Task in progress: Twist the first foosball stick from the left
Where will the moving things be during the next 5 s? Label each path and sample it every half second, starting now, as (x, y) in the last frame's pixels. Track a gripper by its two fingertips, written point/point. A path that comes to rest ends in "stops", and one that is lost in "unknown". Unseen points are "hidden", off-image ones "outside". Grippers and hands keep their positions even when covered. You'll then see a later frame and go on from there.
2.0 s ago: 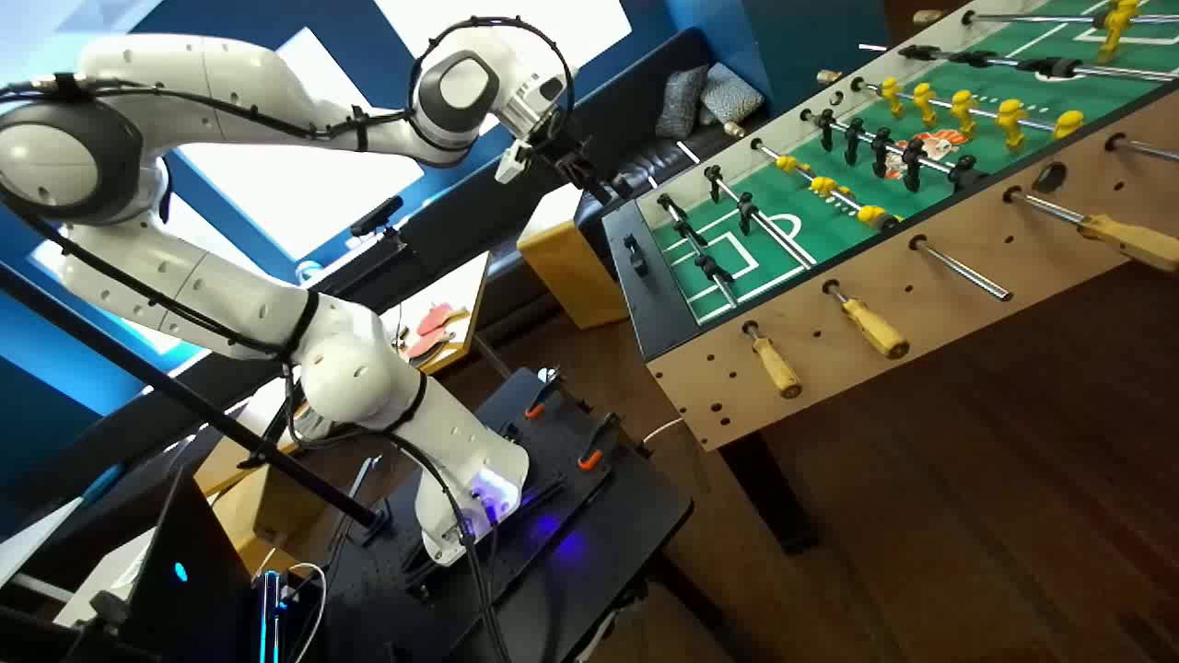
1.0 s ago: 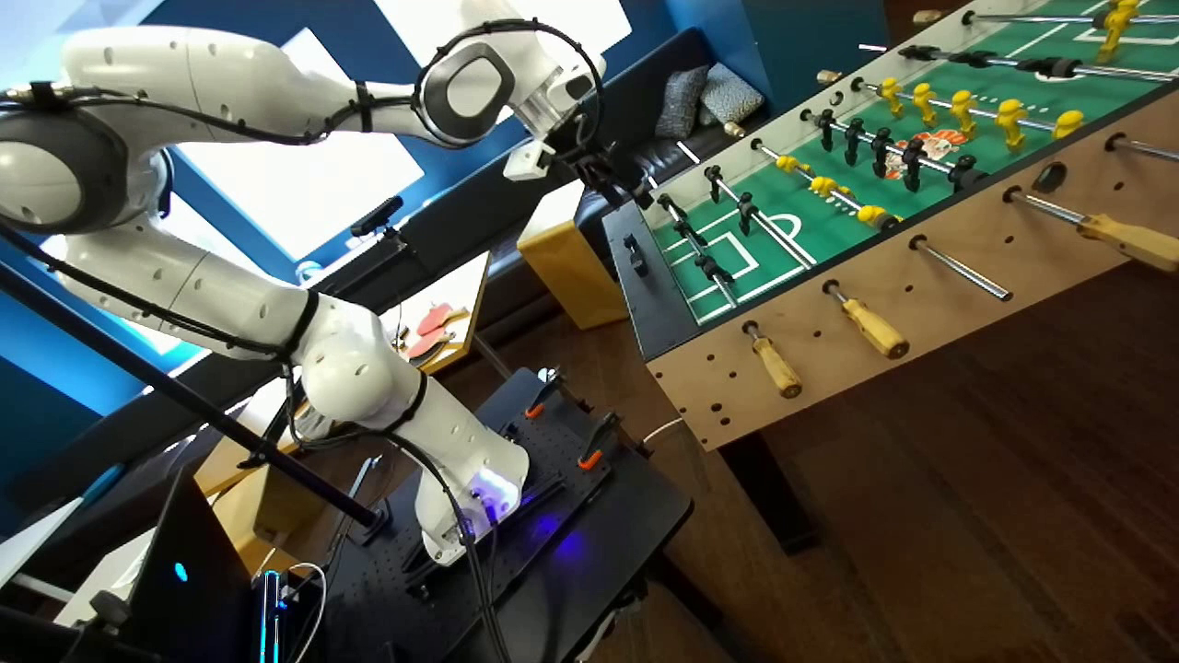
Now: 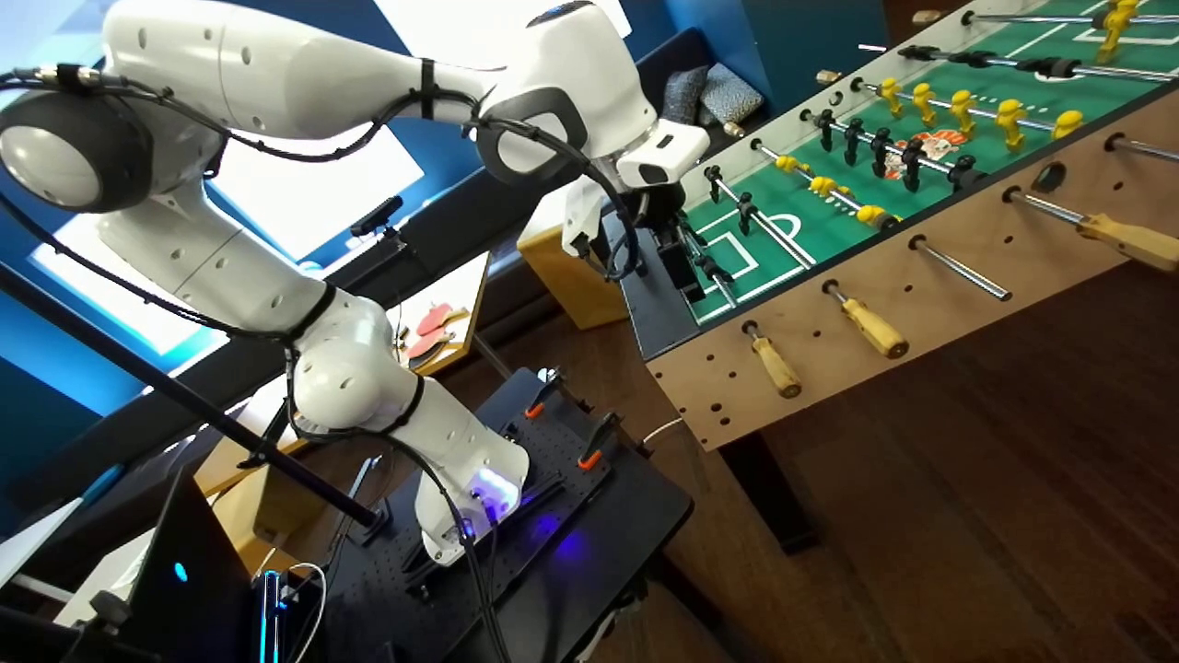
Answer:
gripper: (700, 295)/(688, 260) (687, 296)/(683, 253) (695, 342)/(708, 290) (702, 375)/(727, 320) (687, 363)/(720, 314) (711, 379)/(760, 341) (734, 384)/(791, 363) (739, 385)/(796, 368) (733, 380)/(789, 376) (757, 379)/(812, 389) (765, 373)/(813, 389)

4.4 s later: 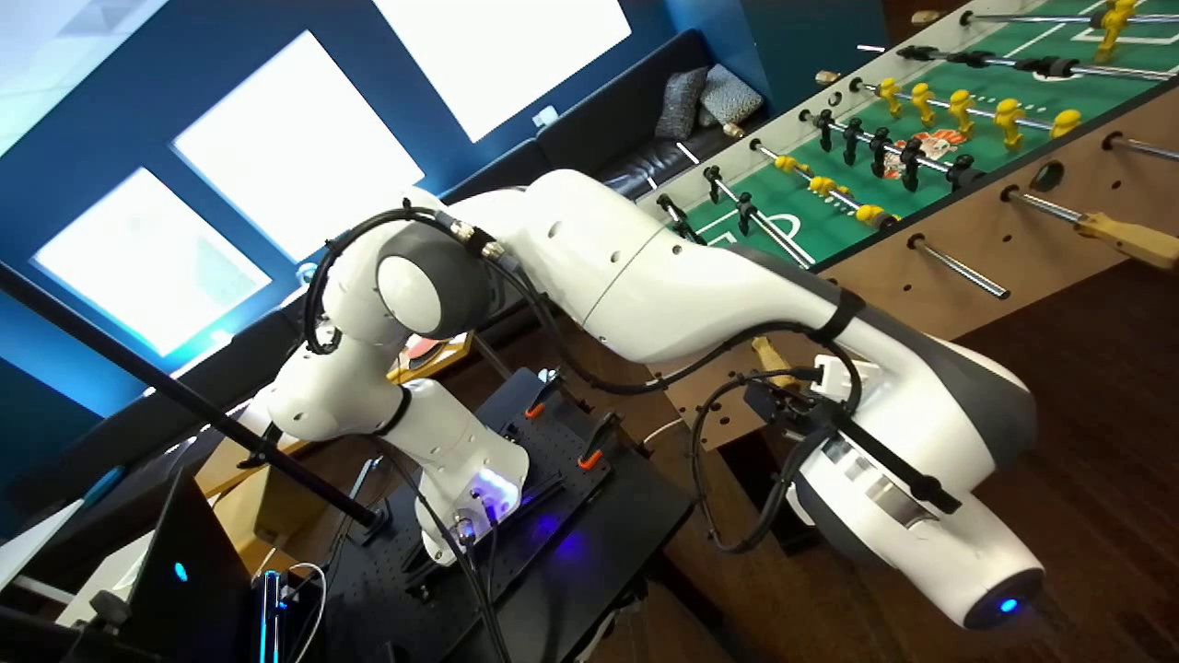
gripper: (753, 378)/(809, 386) (764, 374)/(813, 389) (770, 376)/(814, 394) (772, 375)/(814, 393) (767, 364)/(807, 381) (767, 363)/(805, 381) (764, 366)/(802, 386) (765, 369)/(794, 384) (777, 376)/(793, 384) stops

